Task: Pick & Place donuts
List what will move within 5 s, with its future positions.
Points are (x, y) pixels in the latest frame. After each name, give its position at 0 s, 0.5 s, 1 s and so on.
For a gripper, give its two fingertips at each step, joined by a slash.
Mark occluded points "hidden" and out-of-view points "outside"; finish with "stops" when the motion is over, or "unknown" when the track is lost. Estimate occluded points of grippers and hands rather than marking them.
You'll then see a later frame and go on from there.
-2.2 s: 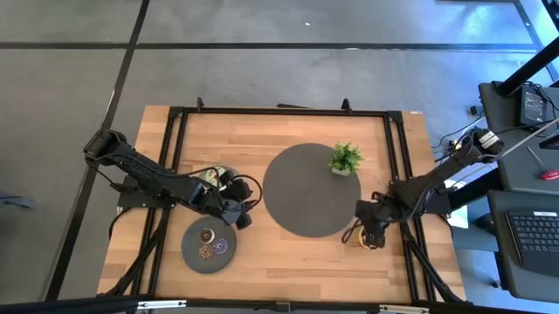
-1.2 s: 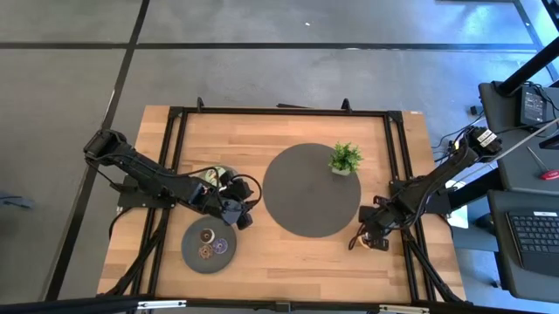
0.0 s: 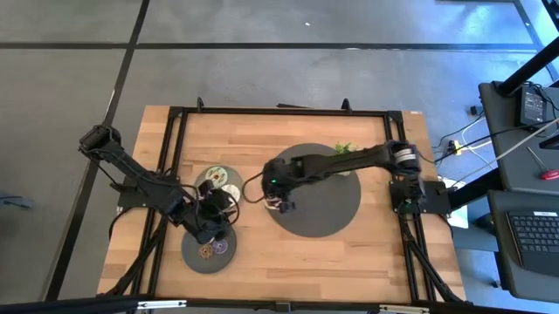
chocolate-patterned donut: (273, 201) (272, 201) (271, 201) (271, 201) (271, 201) (271, 201) (270, 199) (262, 194) (227, 194) (219, 192) (218, 190)
robot's left gripper: (233, 204)/(236, 211) (234, 199)/(237, 206) (235, 199)/(238, 206) (236, 198)/(239, 205) (263, 197)/(265, 205) (272, 202)/(273, 210) (271, 204)/(272, 209) (268, 201)/(268, 202) (228, 195)/(228, 196) (220, 191)/(221, 192) (221, 190)/(221, 191)
robot's right gripper: (273, 191)/(273, 191) (269, 194)/(269, 193) (269, 196)/(269, 190) (283, 193)/(283, 184) (309, 180)/(312, 171) (318, 179)/(321, 170) stops

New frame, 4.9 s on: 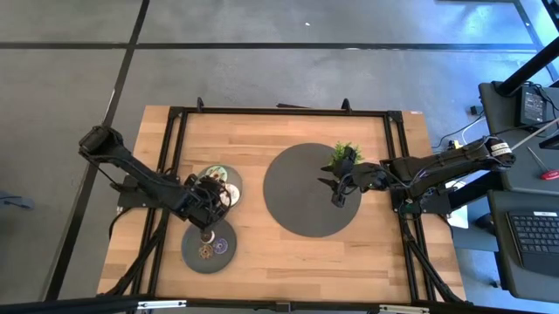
robot's left gripper: (221, 191)/(222, 192) (220, 189)/(221, 190) (219, 187)/(223, 192) (218, 186)/(223, 192) (236, 185)/(241, 191) (265, 197)/(266, 205) (234, 170)/(235, 177) (216, 164)/(216, 172) (212, 166)/(212, 173) (218, 166)/(217, 173) (221, 164)/(221, 170)
robot's right gripper: (318, 179)/(321, 170) (318, 179)/(321, 170) (318, 179)/(321, 170) (318, 179)/(321, 170) (320, 196)/(322, 187) (329, 199)/(328, 190) (339, 198)/(338, 188) (350, 193)/(348, 184) (354, 187)/(352, 178) (353, 191)/(352, 182) (354, 199)/(352, 190)

